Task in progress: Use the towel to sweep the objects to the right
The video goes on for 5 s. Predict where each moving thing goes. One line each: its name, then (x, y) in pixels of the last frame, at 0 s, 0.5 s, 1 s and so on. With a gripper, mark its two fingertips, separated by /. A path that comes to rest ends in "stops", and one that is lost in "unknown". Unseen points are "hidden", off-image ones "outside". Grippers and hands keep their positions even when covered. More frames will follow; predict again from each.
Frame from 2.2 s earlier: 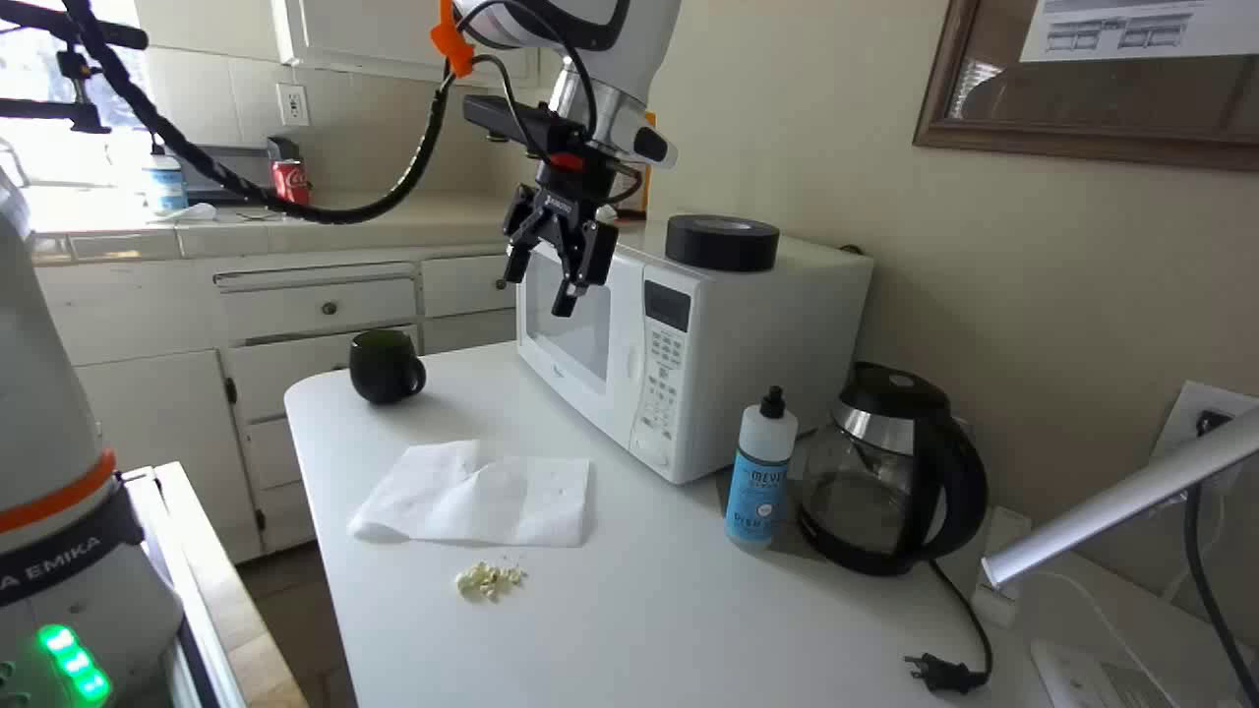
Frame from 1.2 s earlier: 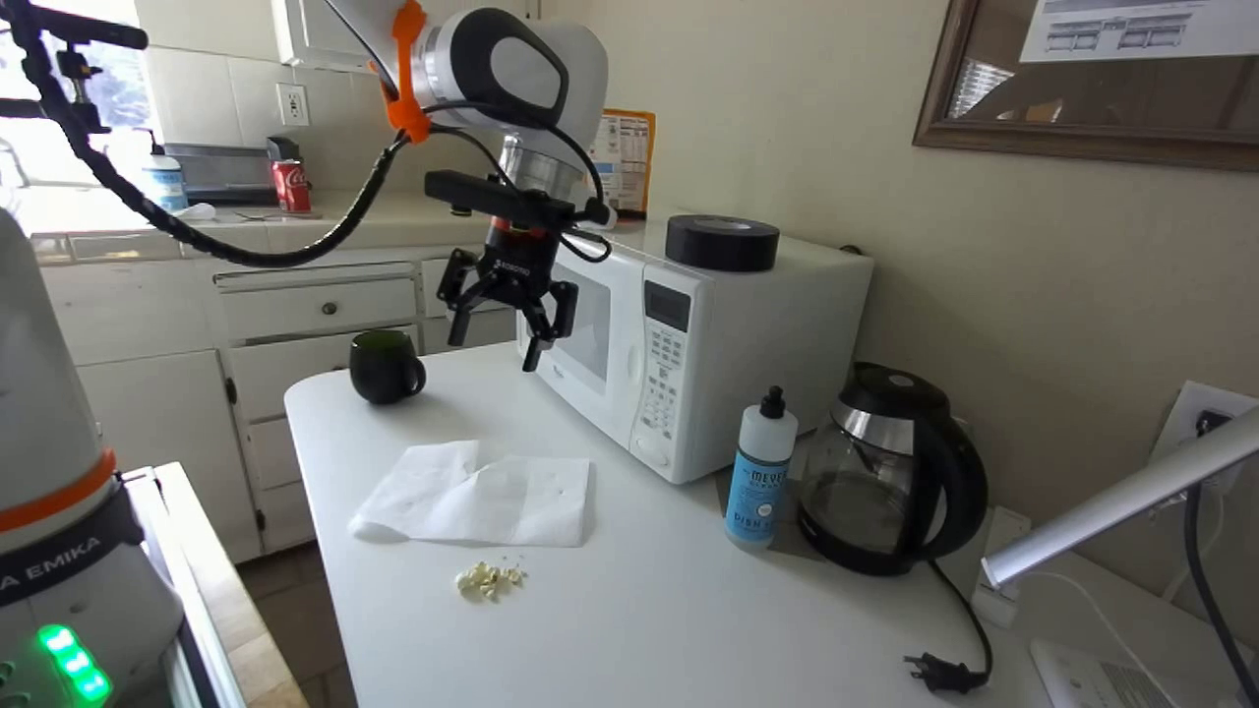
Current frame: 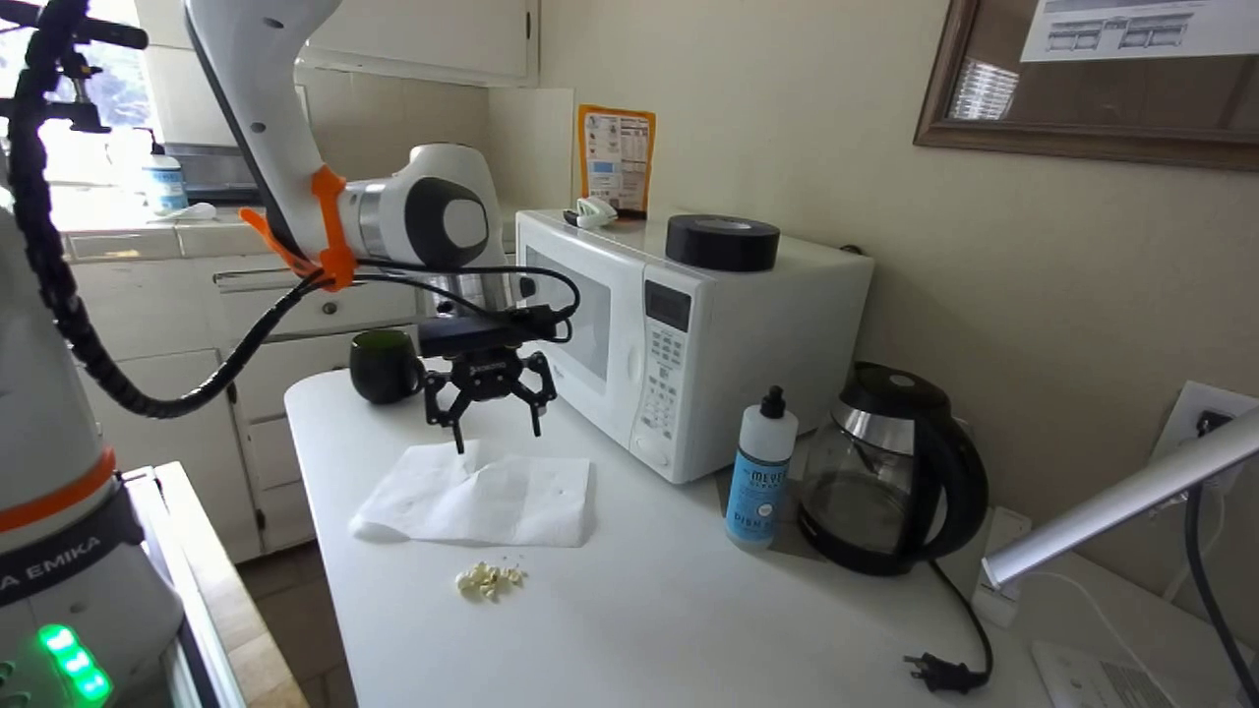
white paper towel: (476, 498) (476, 498) (476, 498) (476, 498) (482, 497) (490, 496) (481, 472) (472, 449) (469, 441) (476, 455) (467, 474)
gripper: (534, 432)/(466, 449) (526, 447)/(457, 451) (502, 461)/(434, 457) (514, 474)/(448, 473) (515, 486)/(472, 485) (501, 479)/(496, 479) (494, 457)/(493, 457) (478, 425)/(477, 425) (477, 418)/(477, 418) (496, 439)/(495, 439) (482, 439)/(481, 438)

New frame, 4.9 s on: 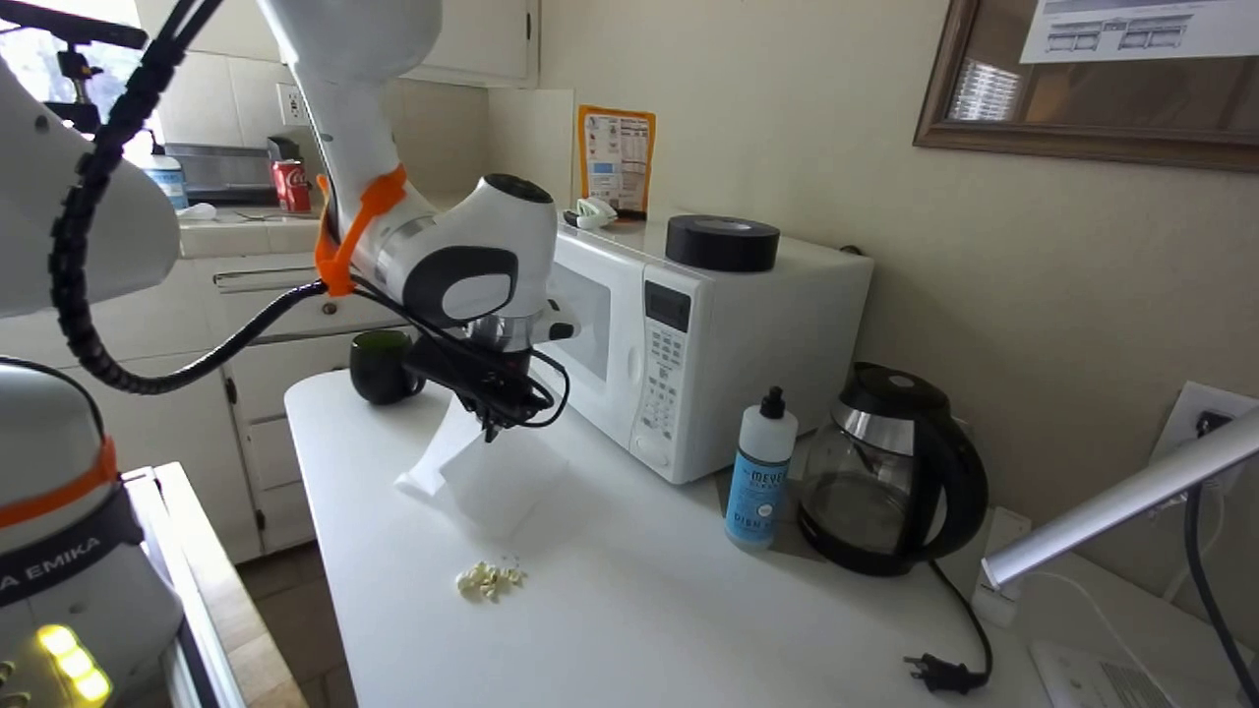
white paper towel: (482, 468) (430, 491) (426, 535) (439, 563) (473, 579) (462, 573) (478, 618) (551, 652) (620, 656) (653, 663) (679, 623)
pile of pale yellow crumbs: (488, 580) (488, 580) (489, 583) (504, 602) (549, 619) (550, 618) hidden hidden hidden hidden hidden
gripper: (490, 439)/(489, 439) (443, 464)/(442, 463) (444, 508)/(444, 507) (448, 533)/(447, 533) (489, 552)/(488, 551) (472, 551)/(471, 550) (491, 590)/(490, 590) (568, 634)/(567, 634) (638, 637)/(637, 637) (668, 661)/(667, 660) (672, 570)/(671, 570)

